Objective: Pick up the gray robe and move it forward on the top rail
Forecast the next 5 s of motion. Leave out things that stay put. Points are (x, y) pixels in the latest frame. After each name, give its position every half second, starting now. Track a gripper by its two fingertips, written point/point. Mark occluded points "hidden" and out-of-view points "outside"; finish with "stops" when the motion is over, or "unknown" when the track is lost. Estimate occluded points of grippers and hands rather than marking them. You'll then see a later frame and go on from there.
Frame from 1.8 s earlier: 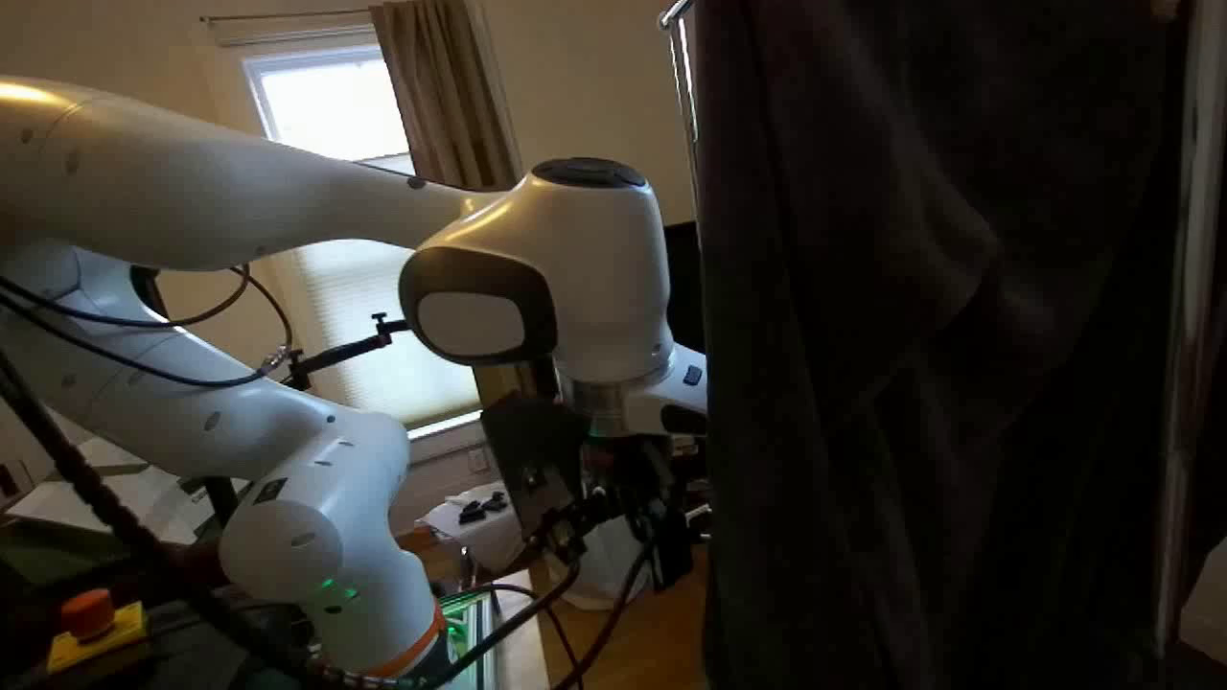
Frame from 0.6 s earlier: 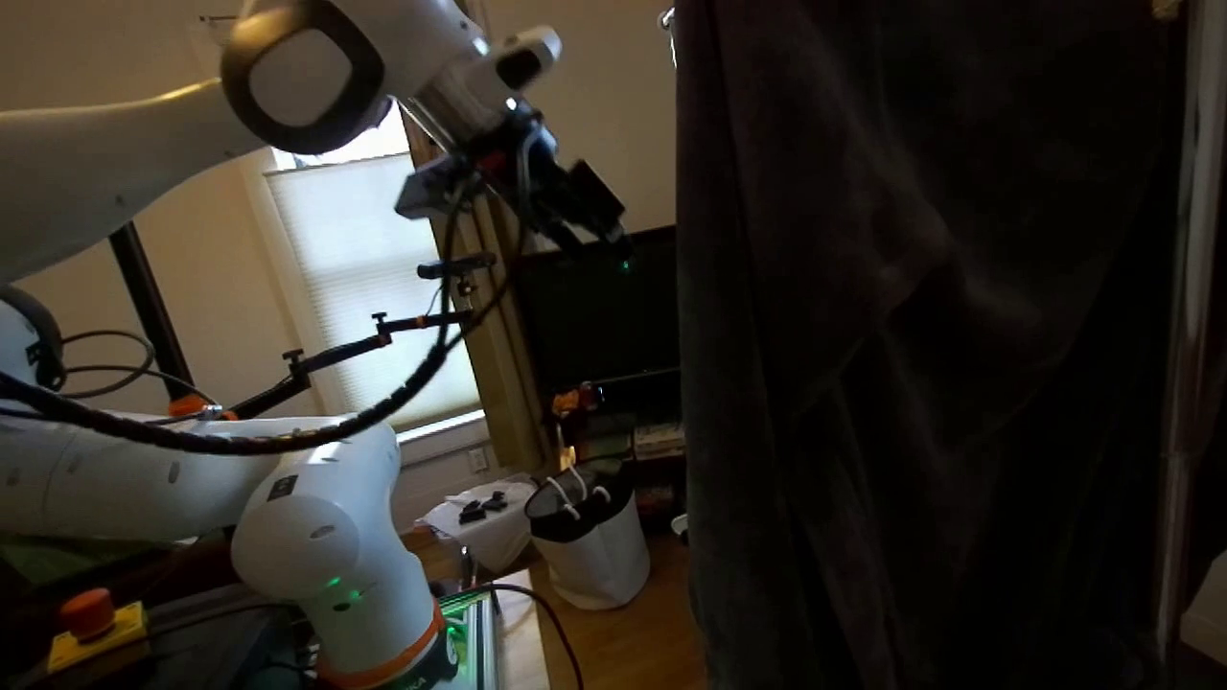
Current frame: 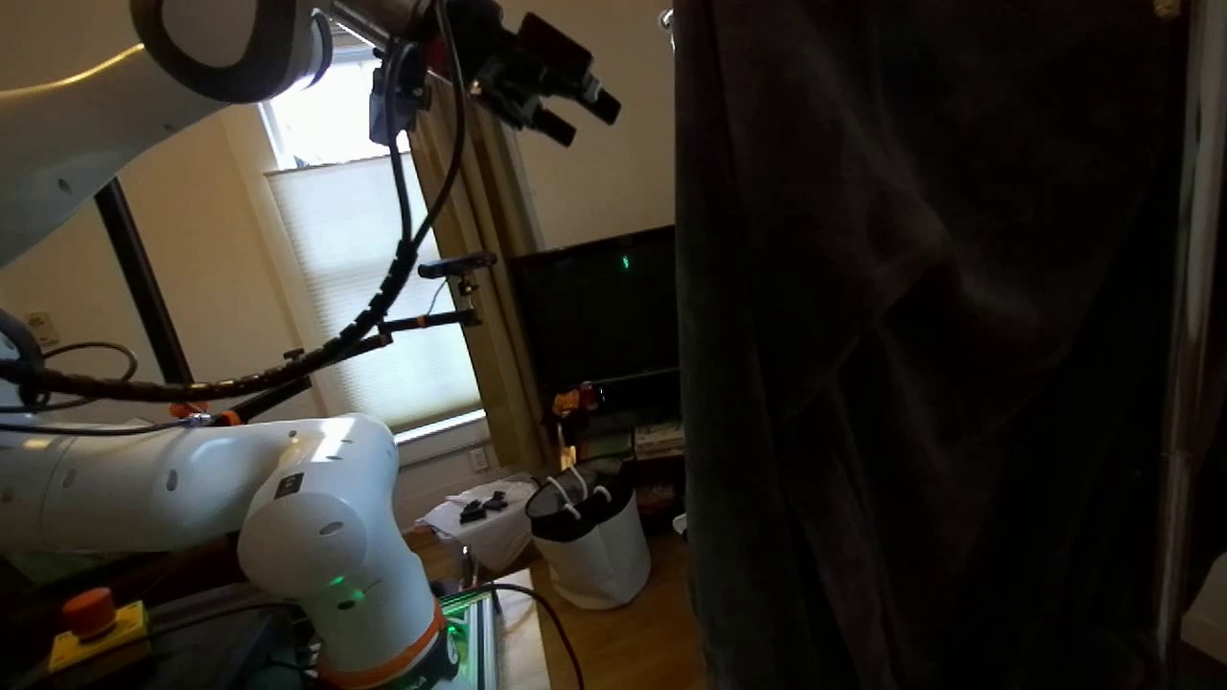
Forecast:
gripper: (620, 118)/(579, 142) outside outside outside outside outside outside outside outside outside outside

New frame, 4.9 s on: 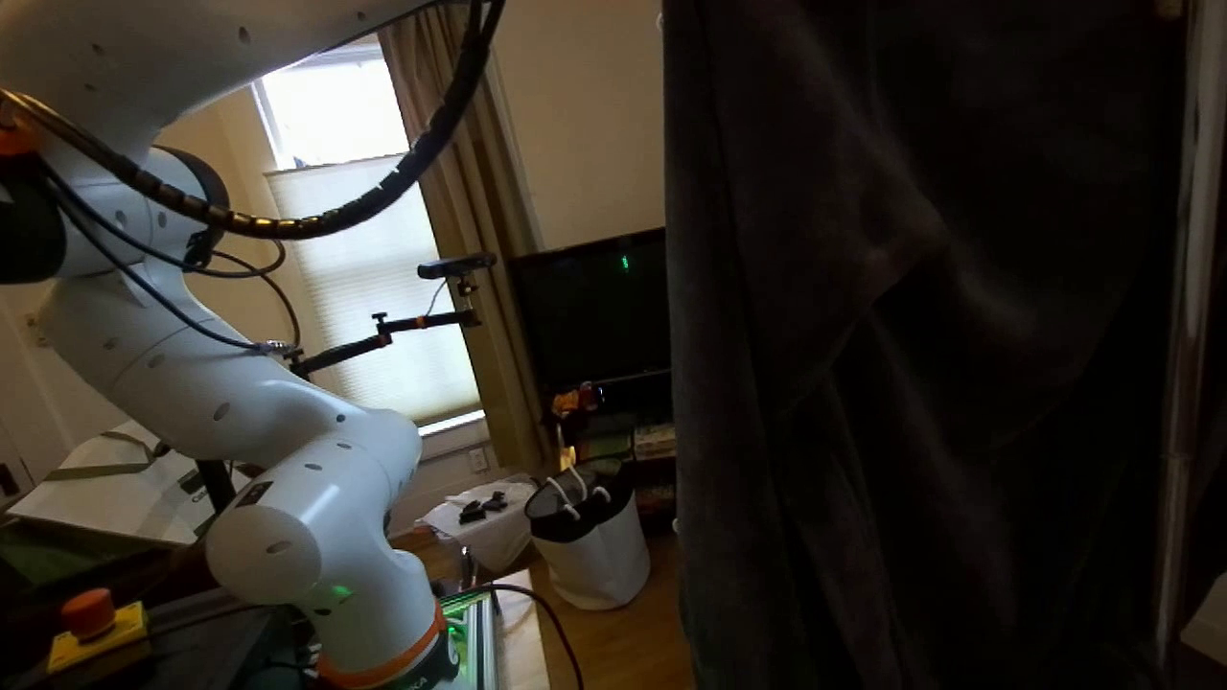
gray robe: (928, 360) (885, 350) (850, 353) (816, 357) (781, 360) (743, 360) (706, 360) (647, 368) (644, 368) (667, 365) (672, 352)
clothes hanger: hidden hidden hidden hidden hidden hidden hidden hidden (646, 85) (660, 80) (667, 72)
gripper: outside outside outside outside outside outside outside (565, 54)/(562, 57) (593, 85)/(589, 88) (597, 61)/(594, 64) (616, 74)/(613, 77)

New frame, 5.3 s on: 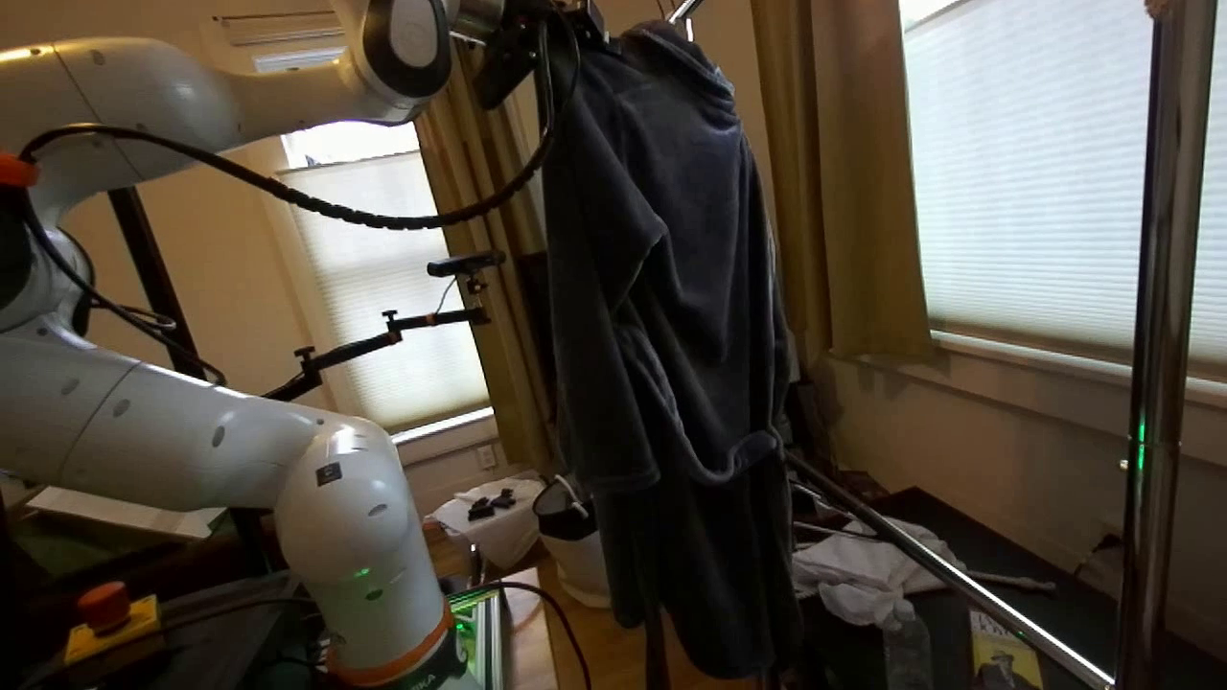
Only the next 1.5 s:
gray robe: (671, 337) (687, 304) (688, 310) (684, 326)
clothes hanger: (671, 65) hidden hidden (692, 46)
gripper: (610, 54)/(607, 56) (625, 3)/(621, 5) (639, 31)/(636, 33) outside/(612, 8)

